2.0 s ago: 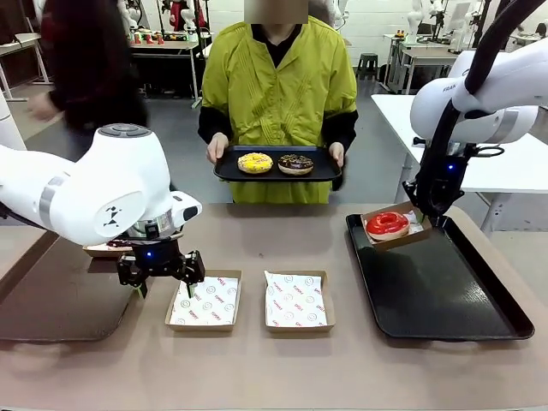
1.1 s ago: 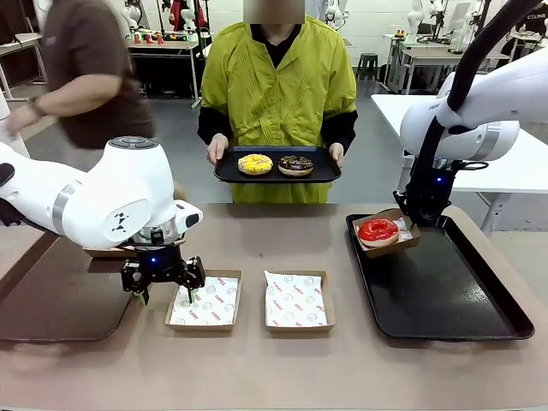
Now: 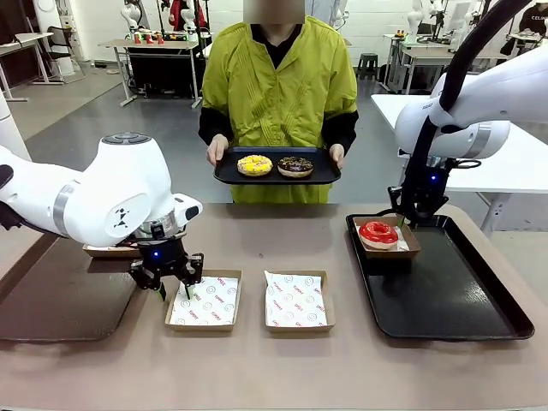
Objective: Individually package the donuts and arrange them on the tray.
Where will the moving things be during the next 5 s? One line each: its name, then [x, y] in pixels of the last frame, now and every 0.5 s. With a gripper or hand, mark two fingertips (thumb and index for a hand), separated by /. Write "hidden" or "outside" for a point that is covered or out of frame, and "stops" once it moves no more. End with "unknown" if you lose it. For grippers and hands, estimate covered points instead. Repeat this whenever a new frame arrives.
paper-lined cardboard box: [205, 301] [202, 299] [202, 300] [201, 266] [211, 217] [216, 211] stops
yellow sprinkled donut: [254, 165] [254, 165] [254, 164] [253, 163] [253, 157] [252, 158] [252, 161] [245, 155] [231, 205] [221, 215] [224, 216]
hand on the left: [219, 159]/[215, 166] [219, 158]/[215, 166] [219, 157]/[215, 164] [218, 156]/[214, 164] [211, 155]/[211, 162] [225, 143]/[231, 155] [242, 165]/[271, 163] [231, 158]/[266, 155] [211, 205]/[253, 210] [212, 187]/[232, 200] [226, 150]/[221, 161]
robot's left gripper: [191, 296]/[164, 299] [181, 298]/[175, 298] [178, 297]/[177, 297] [175, 257]/[174, 257] [184, 208]/[184, 208] [192, 202]/[191, 202] stops
robot's right gripper: [422, 226]/[394, 223] [423, 226]/[394, 223] [426, 224]/[391, 220] [456, 194]/[426, 170] [543, 194]/[533, 157] outside stops

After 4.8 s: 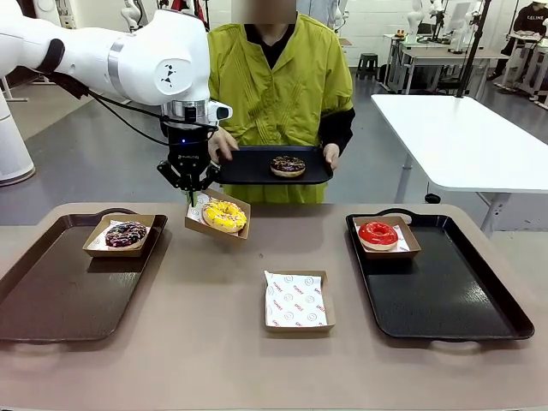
paper-lined cardboard box: [218, 215] [218, 215] [218, 215] [167, 195] [104, 208] [85, 229] [84, 230] [84, 231] [43, 250] [39, 264] [41, 266]
yellow sprinkled donut: [224, 216] [224, 216] [224, 216] [176, 195] [116, 208] [97, 229] [97, 231] [97, 232] [58, 250] [51, 265] [53, 266]
chocolate sprinkled donut: [288, 167] [280, 164] [276, 167] [278, 167] [291, 164] [296, 163] stops
small black serving tray: [271, 165] [264, 164] [259, 166] [260, 166] [273, 164] [279, 162] stops
hand on the left: [236, 149]/[230, 159] [211, 152]/[208, 164] [204, 158]/[200, 167] [200, 161]/[195, 169] [213, 158]/[209, 166] [219, 156]/[215, 164] stops
hand on the right: [329, 161]/[333, 169] [322, 161]/[326, 169] [317, 163]/[322, 170] [320, 162]/[325, 170] [333, 160]/[337, 169] [339, 159]/[342, 167] stops
robot's left gripper: [193, 204]/[193, 204] [193, 204]/[193, 204] [193, 204]/[193, 204] [150, 185]/[149, 185] [83, 194]/[82, 194] [61, 217]/[60, 217] [62, 218]/[61, 218] [61, 220]/[60, 219] [23, 238]/[22, 238] [16, 256]/[15, 256] [18, 259]/[17, 259]
robot's right gripper: outside outside outside [533, 206]/[520, 172] [468, 193]/[438, 169] [429, 217]/[395, 199] [429, 216]/[395, 198] [430, 219]/[394, 203] [395, 241]/[353, 238] [366, 263]/[324, 262] [358, 272]/[315, 271]

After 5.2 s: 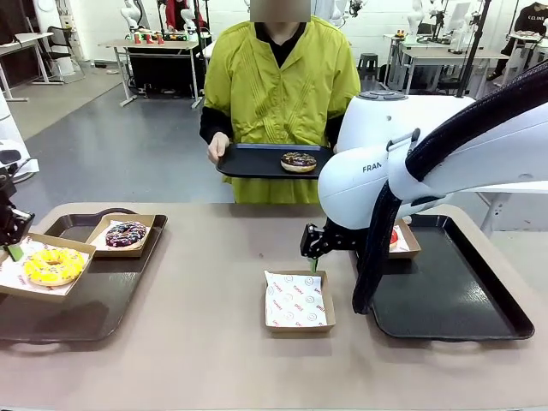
paper-lined cardboard box: [41, 267] [48, 269] [55, 276] [59, 277] [63, 279] [65, 281] [64, 284] stops
paper-lined cardboard box: [299, 301] [299, 301] [299, 301] [299, 301] [299, 301] [299, 301] [298, 301] [296, 300] [297, 263] [298, 227] [294, 198]
yellow sprinkled donut: [54, 266] [61, 269] [67, 275] [71, 276] [75, 278] [77, 281] stops
hand on the left: [221, 155]/[217, 164] [221, 154]/[217, 163] [221, 154]/[217, 163] [221, 155]/[217, 163] [221, 155]/[217, 163] [221, 155]/[217, 164] [222, 156]/[217, 164] [221, 155]/[217, 164] [221, 154]/[216, 163] [220, 153]/[216, 162] [225, 144]/[213, 158]
robot's left gripper: [18, 259]/[18, 259] [22, 260]/[22, 260] [31, 269]/[31, 269] [35, 272]/[34, 272] [43, 269]/[43, 269] [48, 272]/[37, 272] [53, 272]/[32, 272] [58, 270]/[24, 270] [59, 266]/[18, 268] [20, 221]/outside outside
robot's right gripper: [358, 272]/[315, 270] [361, 277]/[318, 274] [353, 293]/[310, 289] [347, 299]/[305, 294] [347, 299]/[305, 295] [334, 301]/[315, 299] [327, 301]/[322, 300] [325, 299]/[325, 299] [325, 297]/[324, 297] [328, 239]/[327, 239] [325, 188]/[324, 188]

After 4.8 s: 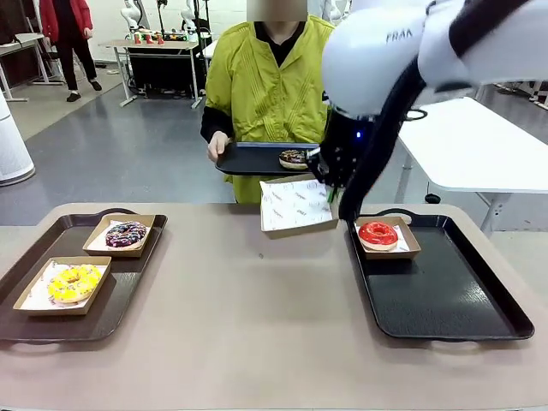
paper-lined cardboard box: [299, 205] [286, 187] [283, 187] [283, 187] [283, 187] [283, 188] [283, 188] [293, 193] [343, 215] [393, 238] [433, 257]
chocolate sprinkled donut: [295, 159] [294, 158] [289, 158] [278, 158] [266, 158] [271, 169] [276, 180] [290, 193] [339, 217] [387, 242] [427, 262]
small black serving tray: [279, 159] [277, 158] [271, 158] [274, 161] [277, 163] [273, 164] [268, 166] [266, 167] [273, 166] [280, 165] [293, 162]
hand on the left: [220, 152]/[216, 161] [231, 132]/[209, 152] [274, 164]/[292, 162] [260, 167]/[286, 158] [247, 170]/[281, 154] [233, 166]/[253, 159] [220, 163]/[226, 163] [210, 161]/[205, 168] [215, 163]/[212, 171] [221, 164]/[219, 174] [236, 163]/[236, 174]
hand on the right: [338, 157]/[342, 164] [337, 156]/[340, 164] [333, 158]/[335, 167] [335, 158]/[337, 167] [337, 159]/[340, 167] [332, 160]/[335, 168] [326, 160]/[330, 168] [323, 160]/[327, 168] [329, 157]/[333, 164] [335, 154]/[339, 161] [343, 149]/[346, 154]
robot's right gripper: [331, 199]/[331, 199] [315, 182]/[315, 182] [310, 182]/[310, 182] [310, 182]/[309, 182] [310, 182]/[310, 182] [310, 182]/[310, 182] [310, 182]/[310, 182] [318, 180]/[318, 180] [404, 192]/[403, 192] [455, 230]/[455, 230] [461, 246]/[460, 246]

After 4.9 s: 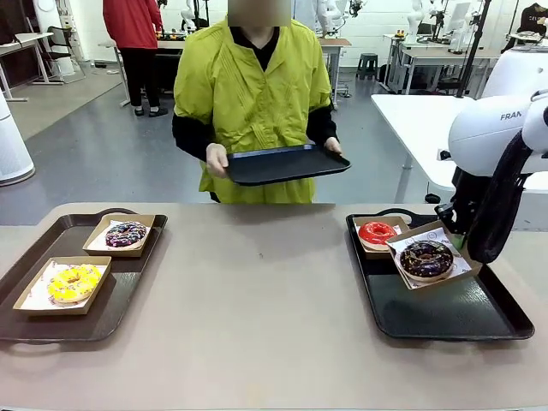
paper-lined cardboard box: [432, 256] [434, 259] [436, 262] [429, 278] [425, 286] stops
chocolate sprinkled donut: [426, 261] [428, 264] [429, 267] [422, 282] [419, 289] stops
small black serving tray: [286, 164] [321, 150] [356, 136] [393, 133] [428, 142] [451, 152] [461, 156] [466, 158] stops
hand on the left: [225, 165]/[225, 176] [277, 154]/[280, 164] [329, 142]/[334, 152] [391, 143]/[396, 153] [449, 154]/[454, 164] [473, 166]/[479, 175] [480, 170]/[487, 180] [483, 171]/[491, 182] stops
hand on the right: [339, 152]/[343, 158] [357, 133]/[357, 139] [376, 114]/[371, 121] [393, 109]/[385, 117] [416, 124]/[410, 128] [434, 134]/[428, 137] [437, 139]/[440, 139] stops
robot's right gripper: [461, 246]/[461, 246] [462, 244]/[461, 244] [463, 249]/[463, 249] [457, 270]/[456, 270] [469, 273]/[435, 272] [476, 272]/[434, 271] [473, 271]/[431, 268] [485, 235]/[463, 218] outside outside outside

